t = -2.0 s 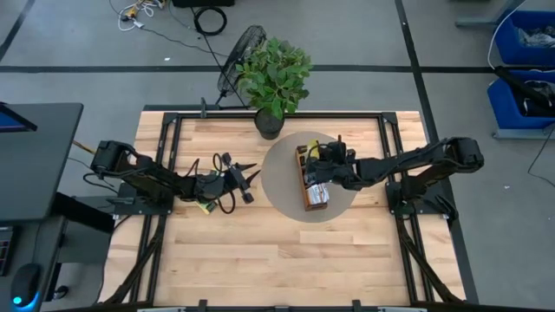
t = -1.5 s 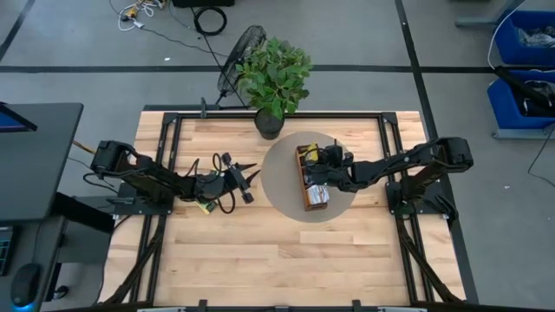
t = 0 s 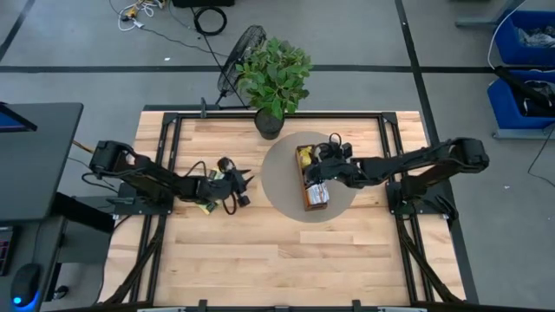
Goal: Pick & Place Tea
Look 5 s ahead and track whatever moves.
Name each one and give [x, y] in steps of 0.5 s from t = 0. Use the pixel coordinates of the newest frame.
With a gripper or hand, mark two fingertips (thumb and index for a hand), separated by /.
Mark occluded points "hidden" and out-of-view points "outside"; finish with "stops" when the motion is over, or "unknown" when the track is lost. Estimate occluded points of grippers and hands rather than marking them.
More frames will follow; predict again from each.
green tea packet: [206, 205] [206, 205] [206, 205] [211, 203] [232, 197] [254, 191] [276, 190] [290, 193] [290, 191] [292, 190] [295, 187]
robot's left gripper: [252, 170]/[255, 176] [224, 179]/[227, 183] [221, 178]/[224, 182] [225, 181]/[226, 181] [244, 188]/[244, 188] [259, 192]/[259, 192] [272, 196]/[272, 196] [286, 199]/[286, 200] [287, 196]/[287, 196] stops
robot's right gripper: [309, 153]/[319, 147] [314, 154]/[325, 147] [315, 154]/[325, 147] [315, 154]/[325, 148] [306, 165]/[314, 157] [289, 177]/[292, 169] [287, 179]/[290, 173] [293, 181]/[297, 175] [296, 185]/[299, 179] [297, 181]/[297, 181] [299, 179]/[299, 179]

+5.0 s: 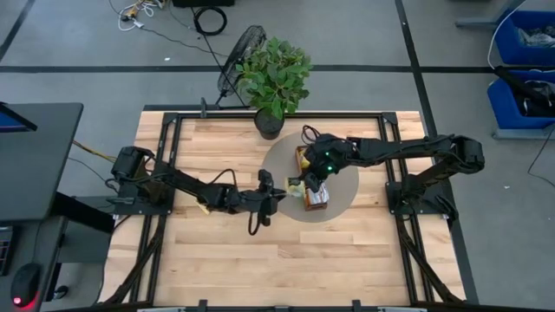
green tea packet: [295, 187] [300, 167] [310, 154] [314, 151] [310, 152] [308, 154] stops
robot's left gripper: [286, 192]/[286, 195] [277, 192]/[277, 197] [266, 187]/[268, 192] [257, 184]/[258, 189] stops
robot's right gripper: [299, 179]/[299, 179] [305, 161]/[305, 161] [316, 148]/[316, 148] [321, 147]/[321, 147] [318, 149]/[318, 149] [316, 152]/[316, 152] [312, 155]/[315, 155] [307, 153]/[317, 149] [312, 153]/[320, 150] [312, 154]/[316, 152] [316, 150]/[316, 150]

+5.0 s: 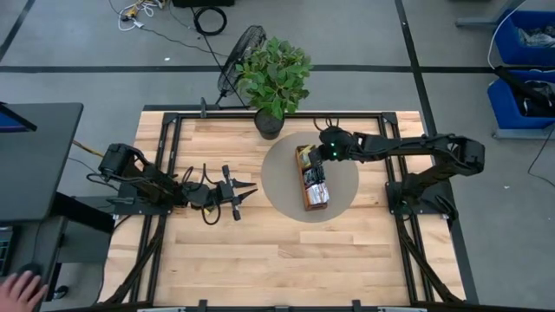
robot's left gripper: [257, 184]/[258, 189] [257, 184]/[258, 189] [255, 181]/[257, 185] [255, 181]/[257, 185] [255, 181]/[257, 185] [246, 191]/[248, 196] [224, 197]/[227, 201] [214, 199]/[219, 208] [212, 199]/[217, 208] [218, 206]/[218, 206] [228, 208]/[228, 208]
robot's right gripper: [316, 150]/[316, 150] [317, 153]/[317, 153] [314, 155]/[314, 155] [315, 154]/[315, 154] [310, 151]/[315, 148] [306, 157]/[314, 151] [306, 159]/[314, 152] [306, 160]/[314, 153] [305, 163]/[312, 156] [305, 165]/[312, 157] [298, 170]/[303, 160]

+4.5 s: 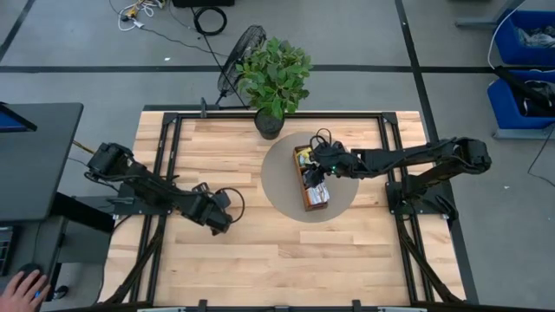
yellow-green tea packet: hidden hidden hidden [232, 210] [236, 211] hidden hidden [255, 228] [259, 229] [262, 229] [265, 228]
robot's left gripper: [218, 206]/[218, 206] [228, 208]/[228, 208] [238, 217]/[238, 217] [227, 215]/[228, 228] [227, 215]/[228, 227] [233, 220]/[233, 220] [245, 232]/[245, 232] [256, 240]/[256, 240] [260, 240]/[260, 240] stops
robot's right gripper: [305, 165]/[312, 157] [298, 170]/[303, 160] [291, 199]/[291, 187] [290, 202]/[290, 189] [290, 202]/[290, 189] [290, 202]/[290, 189] [288, 212]/[285, 199] [281, 234]/[276, 225] [275, 236]/[269, 227] [274, 235]/[268, 227] [272, 232]/[272, 231]

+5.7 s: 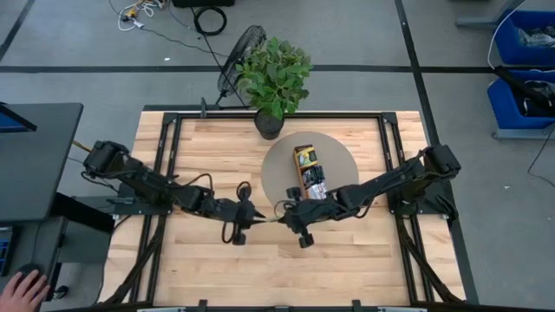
yellow-green tea packet: [269, 220] [285, 196] [302, 171] [308, 159] stops
human hand: [1, 295]/[21, 273] [1, 290]/[15, 274] [0, 286]/[9, 274] [0, 286]/[10, 274] [0, 288]/[14, 273] stops
robot's left gripper: [265, 220]/[265, 224] [260, 205]/[260, 208] [258, 200]/[258, 203] [258, 200]/[258, 203] [258, 200]/[258, 203] [258, 200]/[258, 203] [258, 199]/[258, 203] [262, 201]/[262, 204] [262, 206]/[262, 209] [244, 203]/[244, 206] [243, 201]/[243, 204]
robot's right gripper: [279, 222]/[279, 222] [289, 192]/[289, 192] [309, 164]/[309, 164] [312, 153]/[312, 153] [306, 155]/[306, 155] [306, 158]/[308, 157] [307, 160]/[318, 154] [299, 174]/[306, 162] [305, 201]/[305, 186] [315, 216]/[311, 200] [325, 204]/[323, 189]

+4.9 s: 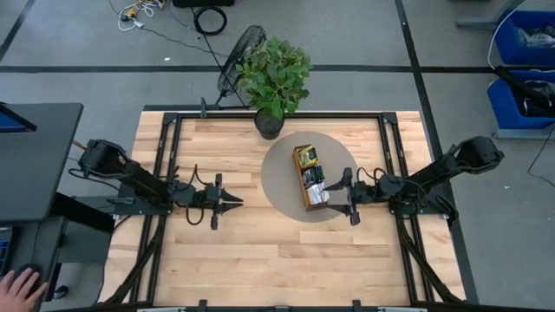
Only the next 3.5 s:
robot's left gripper: [244, 202]/[243, 205] [236, 195]/[236, 198] [228, 188]/[228, 191] [220, 182]/[220, 185] stops
robot's right gripper: [325, 206]/[323, 190] [329, 202]/[328, 186] [340, 198]/[339, 182] [343, 195]/[342, 179] [343, 195]/[342, 179] [341, 192]/[342, 177] stops

